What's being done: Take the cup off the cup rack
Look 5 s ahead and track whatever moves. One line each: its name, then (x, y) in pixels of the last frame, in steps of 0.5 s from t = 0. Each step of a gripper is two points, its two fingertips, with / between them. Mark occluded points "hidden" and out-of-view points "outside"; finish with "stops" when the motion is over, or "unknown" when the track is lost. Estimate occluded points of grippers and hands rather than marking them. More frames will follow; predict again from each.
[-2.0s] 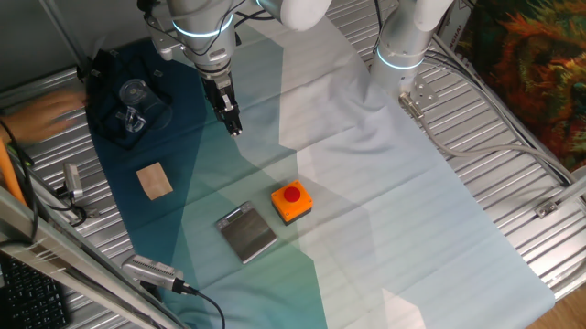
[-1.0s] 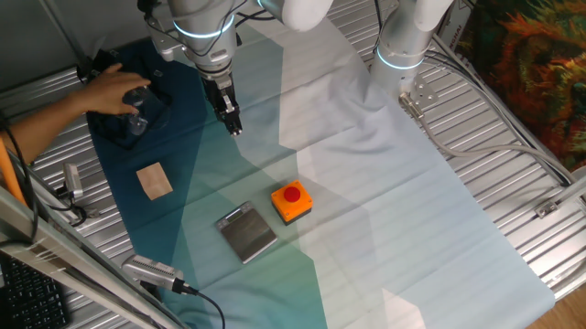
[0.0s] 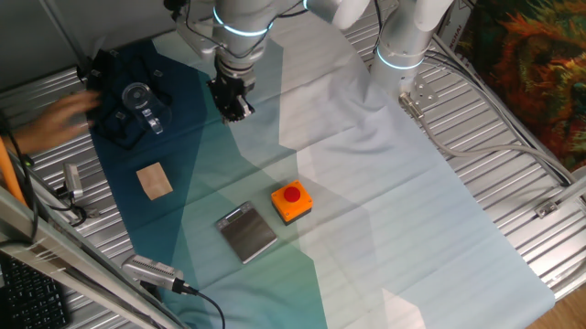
gripper: (226, 123)/(224, 121) (225, 123)/(225, 123) (226, 121)/(226, 121) (227, 119)/(227, 119) (227, 120)/(227, 120) (225, 121)/(225, 121) (209, 129)/(209, 129) (197, 125)/(197, 125) (179, 130)/(179, 130) (165, 134)/(165, 134) (163, 135)/(163, 135)

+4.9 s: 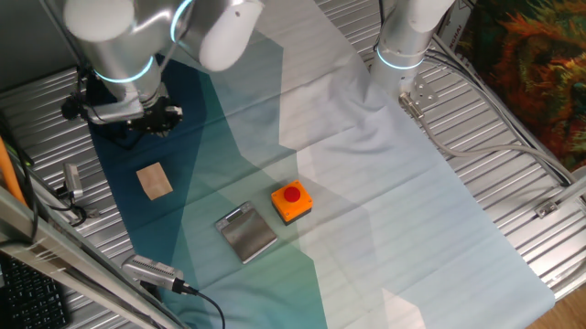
gripper: (163, 135)/(163, 135) (163, 134)/(163, 134) (164, 133)/(164, 133) (164, 133)/(164, 133) (164, 134)/(164, 134) (164, 133)/(164, 133) (162, 135)/(162, 135) (159, 134)/(159, 134) (151, 135)/(151, 135) stops

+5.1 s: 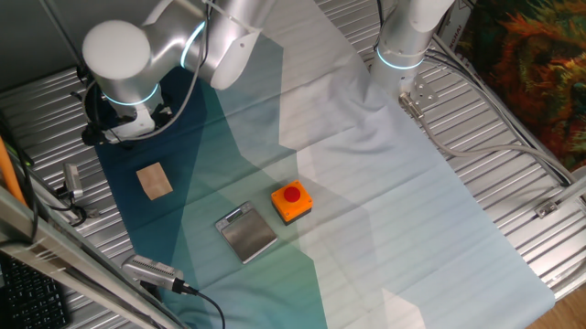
gripper: (150, 133)/(150, 133) (153, 132)/(146, 135) (156, 130)/(148, 132) (158, 128)/(150, 130) (163, 125)/(156, 127) (162, 127)/(155, 129) (165, 129)/(157, 131) (171, 129)/(164, 132) (177, 127)/(170, 130) stops

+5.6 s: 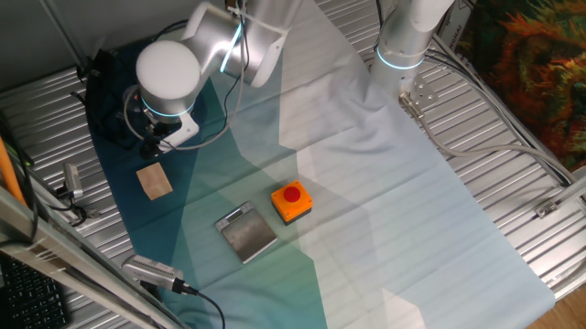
gripper: (174, 126)/(163, 133) (175, 121)/(162, 129) (172, 122)/(160, 130) (170, 122)/(158, 130) (169, 123)/(159, 129) (166, 125)/(161, 128) (159, 126)/(154, 129) (158, 122)/(153, 125) (155, 111)/(150, 114) (152, 108)/(147, 111) (153, 105)/(147, 108)

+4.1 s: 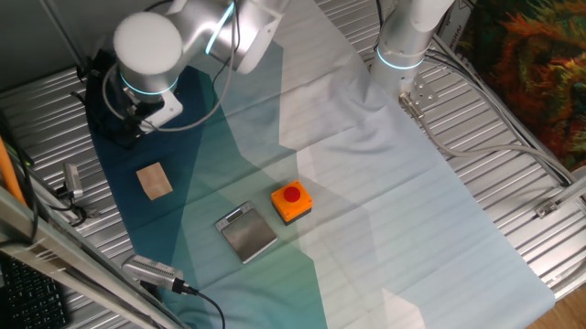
clear plastic cup with handle: hidden hidden hidden hidden hidden (155, 94) (159, 97) (168, 103) (177, 111) (180, 124) (183, 136)
gripper: (154, 109)/(149, 113) (152, 107)/(147, 111) (153, 104)/(148, 108) (155, 102)/(149, 106) (156, 102)/(150, 105) (158, 106)/(152, 109) (165, 116)/(158, 118) (174, 124)/(167, 125) (178, 136)/(171, 136) (180, 148)/(173, 147) (181, 156)/(175, 155)

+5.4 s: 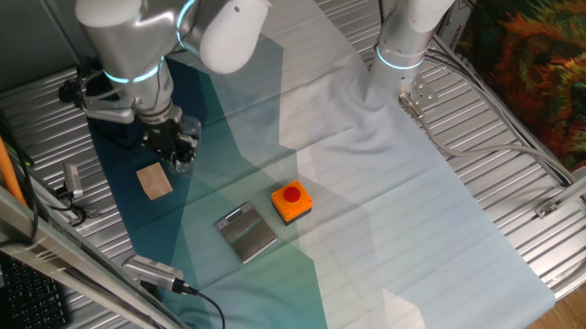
clear plastic cup with handle: (186, 144) (187, 153) (190, 161) (192, 167) (193, 174) (191, 176) (191, 177) (191, 176) (190, 174) (189, 172) (228, 163)
gripper: (183, 166)/(177, 166) (181, 177)/(175, 176) (182, 181)/(176, 180) (181, 185)/(175, 184) (179, 188)/(174, 186) stops

